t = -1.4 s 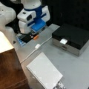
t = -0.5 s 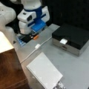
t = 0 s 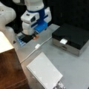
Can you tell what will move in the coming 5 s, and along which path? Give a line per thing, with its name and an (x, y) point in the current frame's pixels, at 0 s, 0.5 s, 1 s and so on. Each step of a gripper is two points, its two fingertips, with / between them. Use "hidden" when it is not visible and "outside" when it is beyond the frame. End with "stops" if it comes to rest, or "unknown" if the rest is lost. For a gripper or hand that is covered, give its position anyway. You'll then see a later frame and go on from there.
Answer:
gripper: (36, 37)/(44, 30) (39, 36)/(47, 30) (45, 36)/(52, 29) (50, 36)/(58, 29) (56, 37)/(63, 29) (59, 38)/(67, 29) (62, 40)/(70, 31) (63, 42)/(71, 33) (62, 44)/(68, 35) (60, 45)/(66, 35) (59, 46)/(64, 35)

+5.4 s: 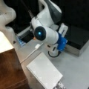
black jewelry box lid: (72, 34) (72, 34) (72, 34) (72, 34) (72, 34) (72, 34) (72, 34) (72, 33) (72, 33) (72, 32) (73, 30)
gripper: (60, 46)/(65, 36) (60, 47)/(65, 37) (62, 48)/(66, 38) (62, 47)/(66, 37) (62, 45)/(66, 35) (63, 45)/(68, 35) (64, 45)/(68, 36) (65, 42)/(67, 39) (66, 41)/(66, 40) (65, 38)/(66, 37) (66, 34)/(66, 33)

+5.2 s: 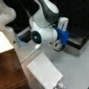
black jewelry box lid: (73, 29) (74, 26) (75, 23) (76, 21) (77, 21) (77, 20) (78, 19) (80, 17) stops
gripper: (66, 33)/(66, 32) (67, 26)/(68, 25) (70, 20)/(70, 19) (71, 16)/(72, 15) (72, 15)/(73, 14) (74, 14)/(74, 13) (76, 12)/(76, 11) (78, 9)/(79, 5) (78, 10)/outside (78, 10)/outside (77, 10)/outside

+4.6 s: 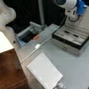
gripper: (78, 10)/outside (76, 11)/outside (75, 12)/(79, 1) (72, 14)/(77, 2) (67, 16)/(71, 4) (58, 21)/(62, 9) (50, 27)/(55, 15) (45, 30)/(51, 18) (42, 31)/(48, 21) (33, 28)/(41, 19) (27, 25)/(34, 18)

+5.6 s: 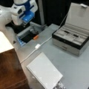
gripper: (25, 26)/(32, 19) (25, 29)/(33, 22) (25, 30)/(32, 24) (25, 30)/(32, 24) (26, 29)/(33, 24) (27, 29)/(34, 24) (28, 29)/(33, 25) (30, 27)/(31, 26) (31, 27)/(31, 27) (32, 30)/(32, 30) (35, 34)/(35, 34)

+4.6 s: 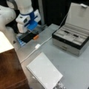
gripper: (32, 31)/(32, 31) (35, 34)/(35, 34) (37, 37)/(37, 37) (38, 40)/(38, 40) (38, 43)/(38, 43) (38, 43)/(38, 43) (39, 44)/(39, 44) (39, 44)/(39, 44) (39, 42)/(39, 42) (38, 40)/(38, 40) (36, 38)/(36, 38)

